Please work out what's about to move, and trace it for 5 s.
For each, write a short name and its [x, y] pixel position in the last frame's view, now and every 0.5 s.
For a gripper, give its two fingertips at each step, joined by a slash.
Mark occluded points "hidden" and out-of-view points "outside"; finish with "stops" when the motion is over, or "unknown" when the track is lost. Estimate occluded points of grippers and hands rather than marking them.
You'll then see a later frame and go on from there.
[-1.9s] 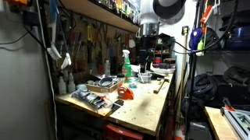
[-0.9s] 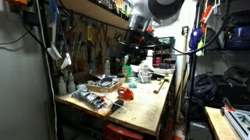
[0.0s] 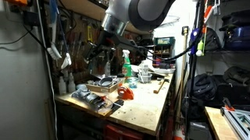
gray round plastic cap: [106, 82] [106, 82] [106, 82] [106, 82] [106, 82] [106, 82] [106, 82] [105, 81] [104, 75] [103, 57] [128, 54]
gripper: [101, 67]/[86, 68] [105, 56]/[93, 57] [115, 49]/[105, 52] [120, 56]/[111, 60] [118, 66]/[108, 69] [114, 71]/[106, 74] [113, 75]/[107, 78] [111, 79]/[109, 80] [107, 73]/[107, 73] [105, 55]/[105, 55] [130, 51]/[130, 51]

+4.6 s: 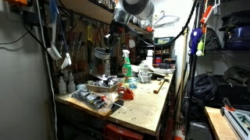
gray round plastic cap: [102, 53] [133, 54] [148, 59] [147, 57] [145, 52] [159, 56] [170, 60] [175, 63] [180, 66] [182, 70] [181, 70]
gripper: [107, 53]/[107, 53] [137, 52]/[137, 53] [152, 58]/[152, 59] [151, 56]/[151, 56] [149, 51]/[149, 51] [165, 47]/[165, 47] [174, 59]/[174, 59] [176, 59]/[176, 59] [182, 62]/[182, 62] [183, 67]/[183, 67] [182, 67]/[182, 68]

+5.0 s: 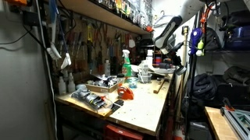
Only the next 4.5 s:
gray round plastic cap: [181, 70] [174, 72] [169, 75] [166, 77] [161, 76] [162, 75] [167, 75] [167, 76] [166, 77] [166, 77]
gripper: [182, 67]/[182, 68] [176, 72]/[176, 72] [172, 72]/[172, 72] [170, 75]/[169, 75] [164, 75]/[164, 75] [166, 72]/[165, 72] [171, 72]/[171, 73] [171, 73]/[171, 73] [169, 74]/[169, 74] [170, 72]/[167, 73]

